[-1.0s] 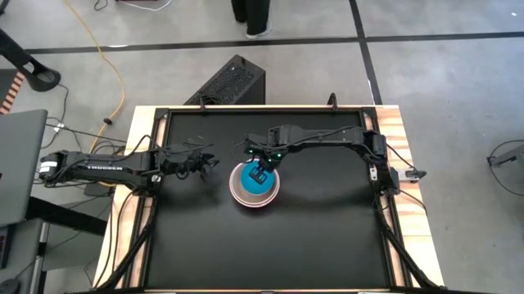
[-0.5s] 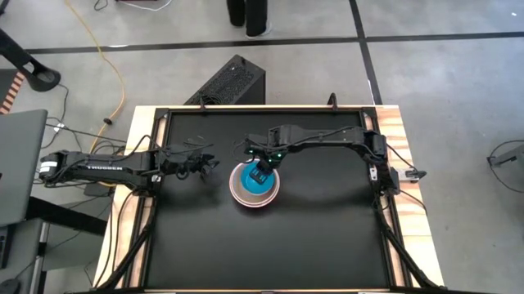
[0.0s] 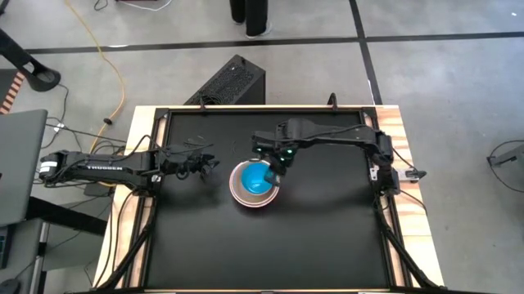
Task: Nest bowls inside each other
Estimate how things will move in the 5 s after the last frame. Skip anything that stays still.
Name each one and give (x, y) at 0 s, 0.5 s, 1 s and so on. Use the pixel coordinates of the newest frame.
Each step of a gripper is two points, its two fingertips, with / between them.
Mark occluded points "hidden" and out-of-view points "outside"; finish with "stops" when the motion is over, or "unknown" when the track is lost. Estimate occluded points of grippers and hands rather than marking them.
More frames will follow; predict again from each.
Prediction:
left gripper: (211, 170)/(219, 161) (216, 171)/(222, 163) (226, 171)/(226, 162) (222, 170)/(222, 161) (218, 172)/(218, 163) (216, 173)/(215, 165) (215, 174)/(215, 166) (213, 177)/(212, 170) (211, 180)/(209, 172) stops
right gripper: (264, 171)/(271, 166) (289, 175)/(291, 170) (303, 178)/(302, 173) (308, 179)/(307, 175) (313, 178)/(313, 175) (317, 177)/(317, 175) stops

